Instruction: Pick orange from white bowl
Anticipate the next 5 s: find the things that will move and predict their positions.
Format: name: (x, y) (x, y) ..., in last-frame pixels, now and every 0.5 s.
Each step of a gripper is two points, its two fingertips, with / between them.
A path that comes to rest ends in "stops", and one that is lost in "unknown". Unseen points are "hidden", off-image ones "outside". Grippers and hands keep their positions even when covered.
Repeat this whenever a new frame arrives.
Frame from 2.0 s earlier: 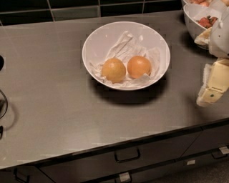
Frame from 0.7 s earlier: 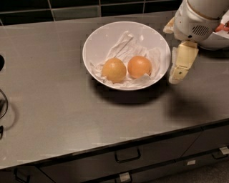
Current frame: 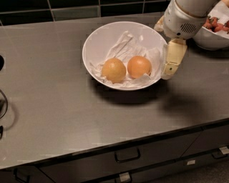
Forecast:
robot gripper: (165, 77)/(156, 29) (160, 77)/(151, 32) (157, 75)/(147, 33) (152, 72)/(143, 34) (148, 69)/(139, 37) (146, 69)/(139, 42) (145, 73)/(138, 47) (144, 75)/(137, 49) (142, 76)/(136, 51) (142, 77)/(134, 53) (141, 79)/(134, 54)

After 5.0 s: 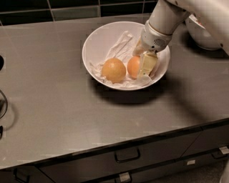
robot gripper: (141, 79)/(134, 54) (141, 79)/(134, 56) (140, 80)/(133, 55) (140, 80)/(133, 55) (140, 80)/(132, 54) (142, 81)/(132, 49) (142, 81)/(132, 47) (139, 81)/(132, 52) (138, 80)/(132, 54) (138, 81)/(132, 56) (138, 81)/(132, 57)

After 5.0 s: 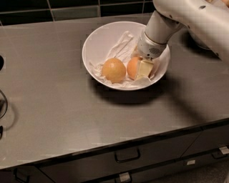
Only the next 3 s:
orange: (139, 69) (138, 67) (138, 67) (138, 65) (140, 58) (143, 52) (145, 46)
robot gripper: (138, 81)/(132, 57) (137, 79)/(133, 58) (137, 79)/(133, 58) (137, 77)/(134, 56) (140, 73)/(135, 49) (142, 67)/(137, 41) (144, 62)/(140, 34)

